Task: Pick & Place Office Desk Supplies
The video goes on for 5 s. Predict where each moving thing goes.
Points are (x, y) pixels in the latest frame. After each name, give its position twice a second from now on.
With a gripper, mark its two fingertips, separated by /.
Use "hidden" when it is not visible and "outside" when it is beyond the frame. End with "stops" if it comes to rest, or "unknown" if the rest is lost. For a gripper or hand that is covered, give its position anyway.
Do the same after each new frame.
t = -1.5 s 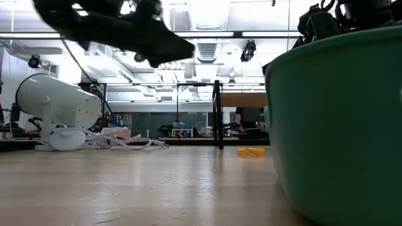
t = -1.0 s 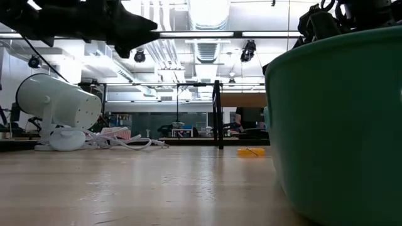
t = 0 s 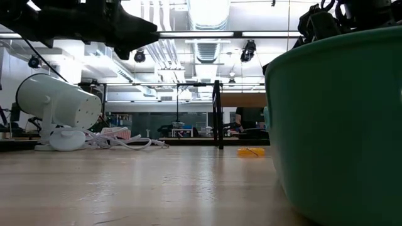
robot's left gripper: (159, 37)/(157, 28) (159, 37)/(157, 28) (159, 43)/(157, 34) (155, 60)/(153, 53) (151, 70)/(148, 65) (145, 83)/(141, 79) (144, 86)/(143, 83) stops
robot's right gripper: (262, 82)/(262, 84) (262, 82)/(262, 84) (262, 82)/(262, 84) (262, 82)/(262, 84) (261, 81)/(262, 83) (261, 81)/(262, 83) (264, 78)/(262, 81) (267, 91)/(265, 91) (254, 126)/(252, 125) (243, 154)/(243, 150) (245, 165)/(244, 161)

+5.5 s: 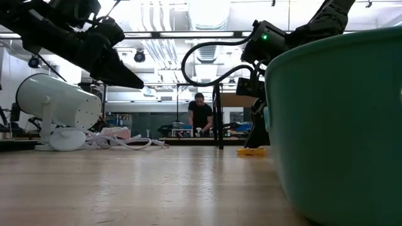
small orange plastic item: (251, 152) (251, 133) hidden hidden hidden hidden hidden hidden hidden hidden hidden
robot's right gripper: (245, 164)/(245, 163) (242, 142)/(242, 142) (284, 93)/(284, 93) outside outside outside outside outside outside outside outside

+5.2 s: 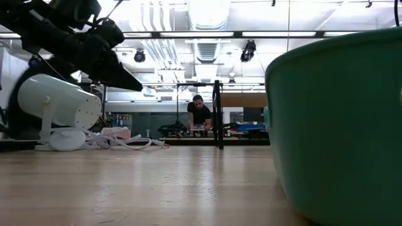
pale yellow block: hidden hidden hidden hidden hidden hidden (391, 91) (374, 67) (353, 37) (331, 31) (308, 31)
green plastic basket: (342, 126) (342, 126) (342, 126) (342, 126) (342, 126) (337, 126) (328, 126) stops
robot's right gripper: outside outside outside outside outside outside outside (399, 105)/(399, 105) (371, 87)/(371, 87) (347, 68)/(347, 68) (337, 58)/(337, 58)

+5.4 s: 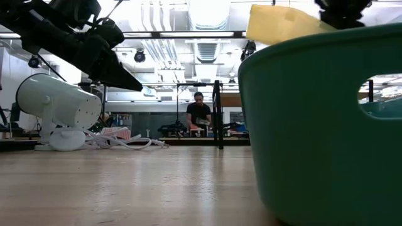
pale yellow block: (289, 30) (271, 37) (267, 56) hidden (251, 72) (244, 76) (241, 78) (239, 79) (236, 81) stops
robot's right gripper: (314, 57)/(314, 57) (287, 60)/(287, 60) (277, 72)/(277, 72) (266, 81)/(266, 81) (250, 83)/(250, 83) (241, 88)/(241, 88) (239, 91)/(239, 91) (236, 90)/(236, 90) (236, 92)/(235, 92) (238, 85)/(238, 85) (239, 69)/(239, 71)

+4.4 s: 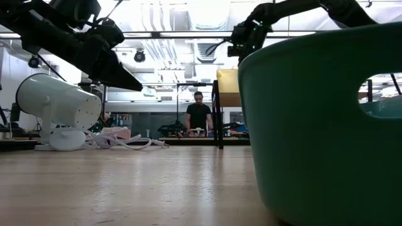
robot's right gripper: (239, 90)/(238, 90) (238, 75)/(238, 76) (238, 49)/(239, 52) (236, 26)/(237, 30) (240, 5)/(238, 10) (172, 4)/(175, 9) (147, 26)/(151, 31) (217, 13)/(216, 23) (295, 29)/(292, 40) (372, 56)/(370, 70) outside

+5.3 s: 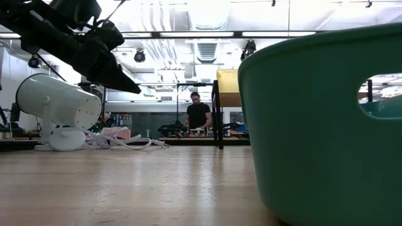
bright green item: hidden hidden hidden hidden hidden hidden hidden hidden (389, 84) (385, 79) (384, 72)
robot's right gripper: outside outside outside outside outside outside outside outside outside outside (379, 77)/(380, 78)

